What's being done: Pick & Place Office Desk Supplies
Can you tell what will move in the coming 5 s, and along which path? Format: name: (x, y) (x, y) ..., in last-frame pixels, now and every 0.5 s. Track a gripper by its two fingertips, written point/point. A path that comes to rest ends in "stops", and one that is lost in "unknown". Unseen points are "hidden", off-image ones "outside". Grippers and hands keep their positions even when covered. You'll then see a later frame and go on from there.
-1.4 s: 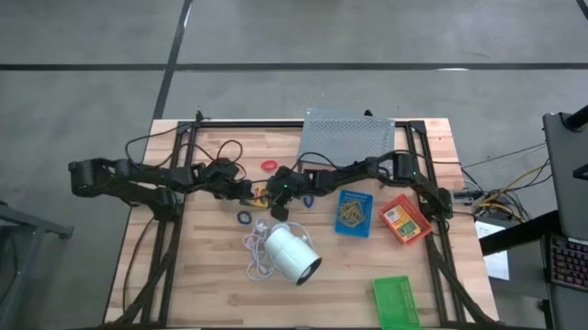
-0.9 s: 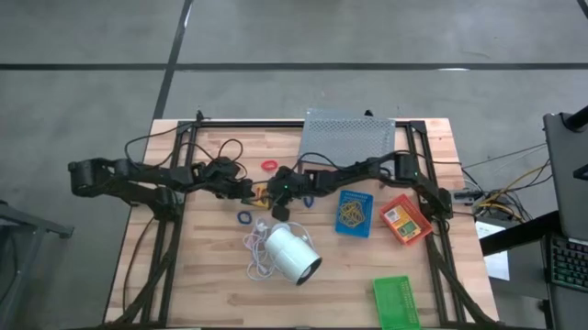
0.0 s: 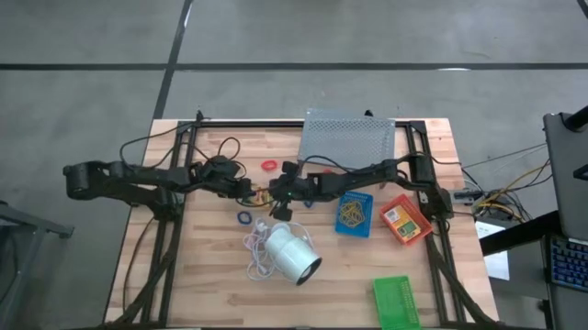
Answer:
yellow crayon box: (258, 196) (258, 184) (258, 172) (258, 164) (273, 175) (297, 183) (314, 185) (322, 184) stops
robot's left gripper: (254, 195)/(255, 196) (255, 185)/(256, 185) (250, 166)/(251, 168) (253, 165)/(253, 166) (263, 175)/(263, 178) (291, 183)/(290, 185) (308, 185)/(307, 187) (314, 181)/(314, 184) stops
robot's right gripper: (270, 189)/(270, 189) (269, 185)/(269, 185) (281, 182)/(281, 182) (327, 197)/(327, 197) (336, 205)/(336, 205) (341, 193)/(341, 192) (350, 193)/(350, 193) (351, 192)/(351, 192) (351, 192)/(351, 191) (347, 194)/(350, 183) (343, 194)/(346, 180)

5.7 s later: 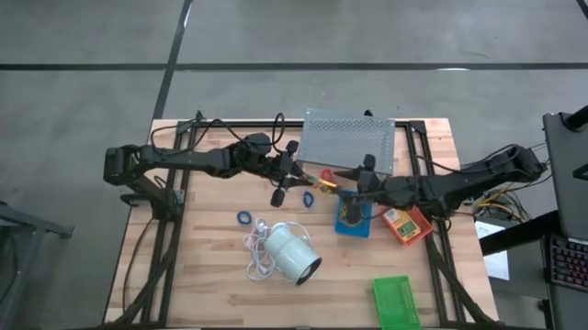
yellow crayon box: (321, 184) (321, 184) (321, 184) (321, 184) (323, 184) (329, 182) (341, 182) (395, 193) (404, 213) (408, 222) (407, 222)
robot's left gripper: (314, 182)/(313, 185) (314, 182)/(313, 185) (314, 182)/(313, 185) (313, 182)/(312, 186) (315, 178)/(312, 189) (316, 175)/(311, 195) stops
robot's right gripper: (328, 186)/(333, 174) (327, 190)/(330, 181) (329, 186)/(329, 185) (329, 186)/(329, 185) (329, 186)/(329, 185) (330, 184)/(331, 184) (354, 184)/(354, 184) (400, 192)/(400, 191) (403, 211)/(403, 211) (417, 216)/(418, 216) (418, 217)/(420, 217)

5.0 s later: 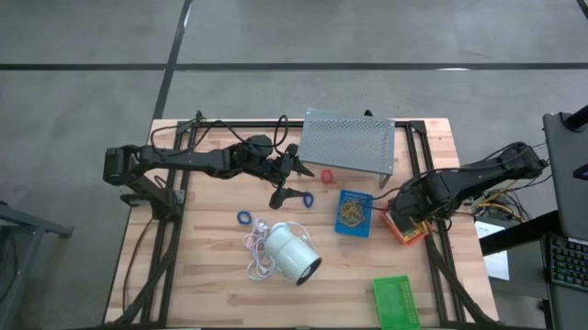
robot's left gripper: (314, 177)/(309, 196) (314, 177)/(309, 196) (314, 177)/(309, 196) (314, 177)/(309, 196) (314, 177)/(309, 196) (303, 177)/(298, 196) (278, 166)/(275, 186) (261, 153)/(263, 172) (250, 135)/(258, 152) (256, 136)/(259, 153) (268, 141)/(269, 156)
robot's right gripper: (418, 217)/(420, 217) (409, 213)/(411, 213) (404, 212)/(411, 209) (394, 207)/(402, 204) (388, 206)/(393, 202) (369, 177)/(373, 172) (364, 168)/(368, 163) (361, 171)/(363, 167) stops

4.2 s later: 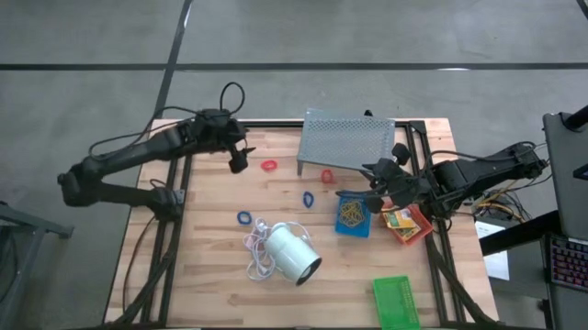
robot's left gripper: (249, 131)/(255, 148) (254, 131)/(258, 148) (268, 145)/(270, 160) (266, 155)/(268, 169) (263, 164)/(264, 177) (268, 167)/(269, 180) (268, 167)/(269, 180) (267, 165)/(269, 177) (266, 168)/(267, 172) stops

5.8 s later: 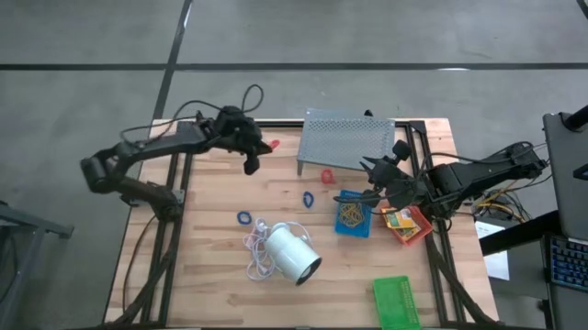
red hair tie: (273, 146) (268, 170) (273, 190) (279, 209) (294, 214) stops
robot's left gripper: (272, 151)/(272, 152) (260, 177)/(259, 178) (271, 203)/(270, 205) (275, 213)/(274, 215) (289, 218)/(288, 220) stops
robot's right gripper: (360, 161)/(362, 158) (355, 169)/(357, 166) (335, 205)/(335, 202) (333, 206)/(333, 200) (332, 209)/(331, 194) (316, 212)/(316, 198) (300, 210)/(299, 196) (300, 220)/(297, 206) (298, 218)/(295, 206) (297, 214)/(296, 210) (298, 213)/(297, 211)

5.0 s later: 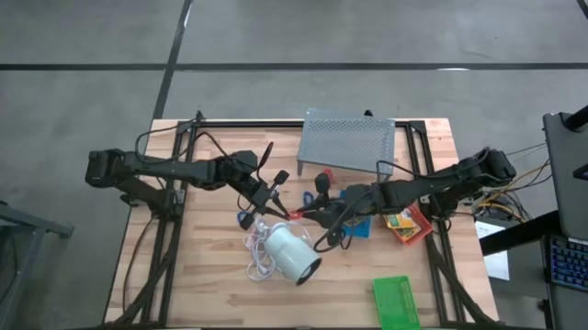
red hair tie: (295, 214) (295, 214) (295, 214) (295, 213) (296, 210) (296, 213) (313, 200) hidden hidden hidden hidden
robot's left gripper: (290, 219)/(289, 220) (290, 219)/(289, 220) (294, 214)/(290, 219) (296, 212)/(287, 224) (296, 210)/(287, 224) (294, 192)/(290, 205) (282, 196)/(278, 207) (275, 195)/(272, 207) (275, 194)/(271, 206) (282, 189)/(278, 202) (286, 183)/(283, 196)
robot's right gripper: (298, 213)/(297, 211) (298, 213)/(297, 211) (298, 213)/(297, 211) (298, 213)/(297, 211) (298, 214)/(298, 212) (299, 214)/(299, 212) (315, 196)/(315, 194) (337, 191)/(337, 189) (377, 225)/(379, 223) (394, 265)/(396, 264) (385, 305)/(387, 304)

